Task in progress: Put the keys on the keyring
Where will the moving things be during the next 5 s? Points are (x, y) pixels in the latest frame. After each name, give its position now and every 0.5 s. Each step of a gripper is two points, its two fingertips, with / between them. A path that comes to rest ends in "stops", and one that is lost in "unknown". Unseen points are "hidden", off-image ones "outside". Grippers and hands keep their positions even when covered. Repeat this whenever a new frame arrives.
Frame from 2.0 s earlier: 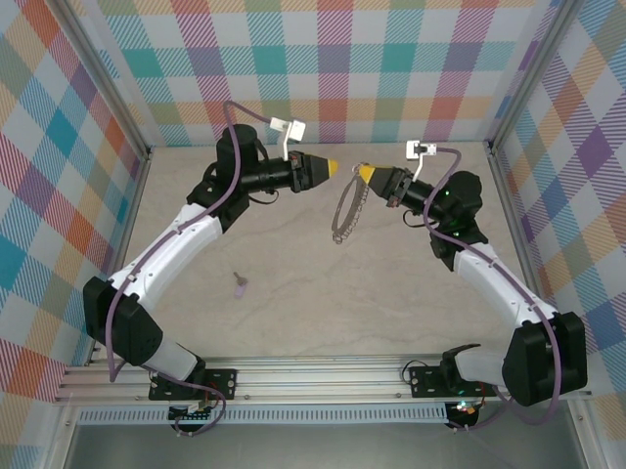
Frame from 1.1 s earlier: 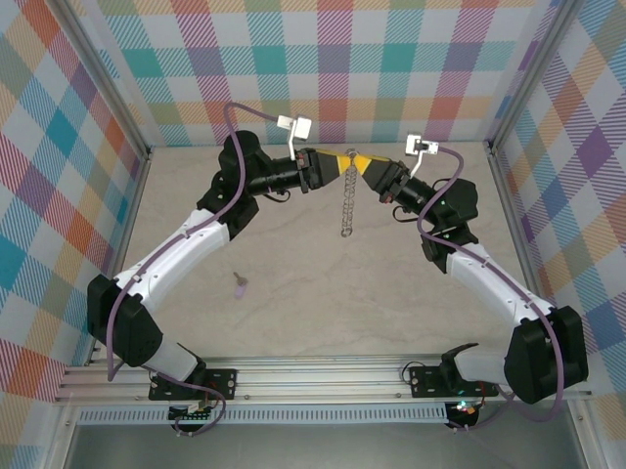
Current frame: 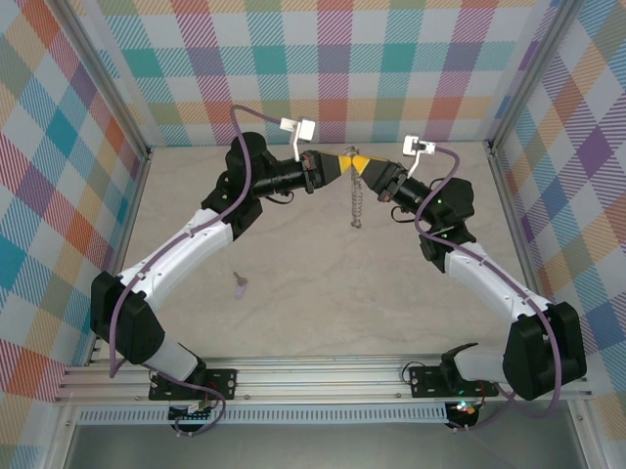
large metal keyring with small rings: (356, 188) (353, 190) (350, 192) (347, 194) (344, 196) (346, 197) (352, 197) (352, 208) (348, 219) stops
robot's left gripper: (350, 161)/(350, 161) (349, 164)/(349, 164) (334, 158)/(340, 161) (336, 161)/(340, 164) (341, 163)/(344, 166) (346, 166)/(348, 167) (349, 167)/(349, 168) (350, 181)/(350, 181) (348, 190)/(348, 190) (348, 186)/(348, 186) (348, 183)/(348, 183)
robot's right gripper: (355, 159)/(355, 159) (353, 161)/(353, 161) (352, 163)/(352, 163) (352, 164)/(352, 164) (351, 164)/(351, 164) (351, 163)/(351, 163) (361, 164)/(364, 165) (366, 170)/(369, 167) (360, 178)/(362, 176) (354, 183)/(355, 182) (352, 181)/(352, 181)

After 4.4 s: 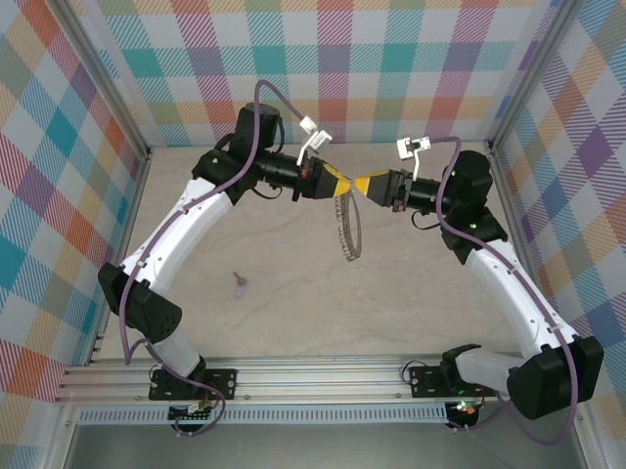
large metal keyring with small rings: (348, 219) (350, 216) (351, 212) (352, 209) (352, 199) (354, 196) (362, 190) (339, 201) (345, 203) (351, 195) (343, 204)
robot's left gripper: (348, 187)/(348, 187) (347, 186)/(347, 186) (338, 165)/(345, 172) (327, 159)/(331, 162) (343, 165)/(345, 168) (351, 172)/(353, 174) (354, 171)/(354, 171) (346, 164)/(351, 170) (331, 161)/(334, 164) (336, 164)/(339, 167) (347, 171)/(350, 174)
robot's right gripper: (355, 183)/(357, 181) (351, 183)/(351, 183) (355, 182)/(355, 182) (362, 174)/(362, 174) (359, 165)/(359, 165) (359, 163)/(359, 163) (360, 161)/(360, 161) (359, 164)/(359, 164) stops

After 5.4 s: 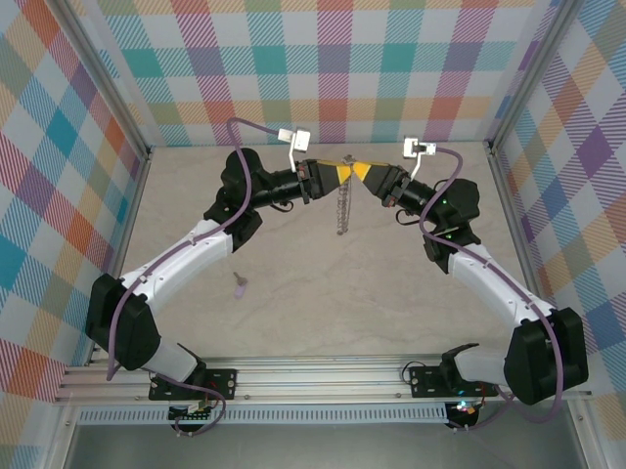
large metal keyring with small rings: (344, 195) (353, 201) (356, 207) (358, 214) (359, 213) (359, 212) (358, 213) (358, 206) (358, 201) stops
robot's left gripper: (349, 169)/(350, 171) (352, 173)/(352, 173) (359, 171)/(359, 171) (359, 185)/(359, 185) (358, 185)/(358, 185) (357, 182)/(357, 182) (332, 155)/(337, 160) (344, 158)/(346, 161) (353, 163)/(354, 166) (357, 167)/(358, 170) (357, 166)/(359, 170)
robot's right gripper: (355, 165)/(355, 165) (355, 170)/(357, 169) (375, 179)/(378, 177) (367, 179)/(369, 177) (365, 180)/(365, 179) (362, 183)/(362, 183) (364, 182)/(364, 182) (368, 171)/(368, 171) stops

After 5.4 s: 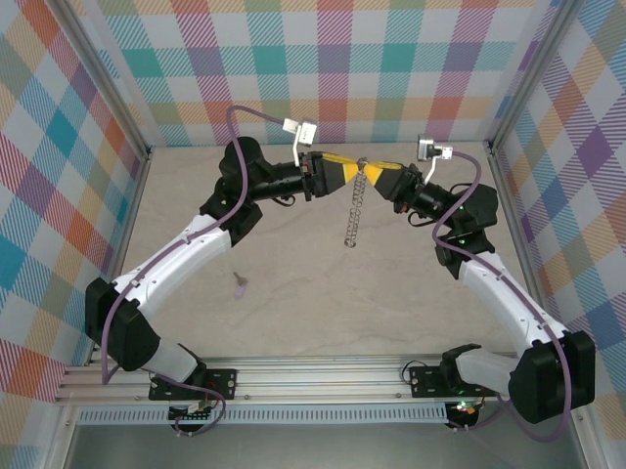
large metal keyring with small rings: (357, 202) (359, 199) (360, 200) (354, 199) (327, 190) (299, 181) (281, 172) (259, 163) (253, 163) (253, 158) (252, 164)
robot's left gripper: (355, 165)/(358, 169) (358, 168)/(361, 171) (360, 168)/(362, 171) (363, 168)/(363, 168) (348, 162)/(348, 162) (304, 145)/(304, 145) (274, 139)/(274, 139) (245, 131)/(245, 131) stops
robot's right gripper: (367, 167)/(367, 167) (367, 167)/(367, 167) (366, 167)/(366, 166) (367, 166)/(367, 166) (372, 197)/(375, 194) (340, 262)/(351, 265) (265, 283)/(284, 282) (243, 287)/(261, 284) (232, 286)/(248, 283) (237, 285)/(245, 283) (242, 284)/(242, 284)

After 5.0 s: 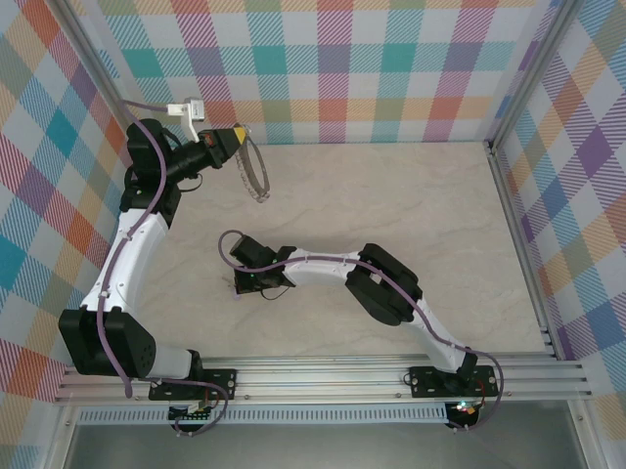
large metal keyring with small rings: (252, 164) (257, 166) (259, 154) (256, 148) (255, 151) (255, 156) stops
key with purple tag: (233, 288) (233, 288) hidden hidden hidden hidden (247, 291) (247, 291) (247, 291) hidden hidden
robot's right gripper: (242, 284)/(242, 284) (249, 285)/(256, 284) (238, 290)/(247, 283) (227, 289)/(235, 281) (228, 296)/(235, 287) (226, 294)/(231, 287) (236, 288)/(236, 288) (273, 266)/(274, 265) (240, 287)/(247, 279) (238, 294)/(243, 288) (237, 294)/(242, 289)

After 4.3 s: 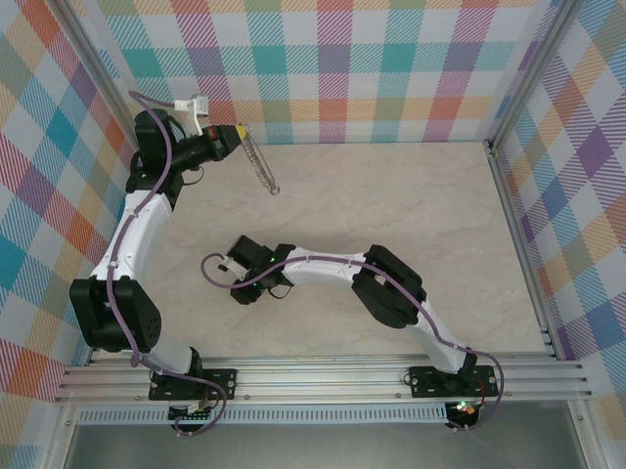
large metal keyring with small rings: (258, 160) (257, 159) (256, 157) (254, 155) (264, 162) (275, 171) (277, 171) (275, 167) stops
robot's left gripper: (242, 130)/(243, 130) (242, 129)/(243, 129) (242, 129)/(242, 129) (242, 125)/(242, 125) (259, 130)/(259, 130) (265, 142)/(266, 142) (263, 139)/(263, 139) (261, 136)/(261, 136) stops
robot's right gripper: (238, 295)/(244, 288) (237, 295)/(242, 289) (240, 291)/(240, 291) (280, 277)/(280, 277) (310, 264)/(310, 264) (311, 266)/(323, 265) (314, 279)/(324, 273) (311, 278)/(319, 272) (311, 273)/(315, 270) (316, 265)/(316, 265) (327, 262)/(327, 262)

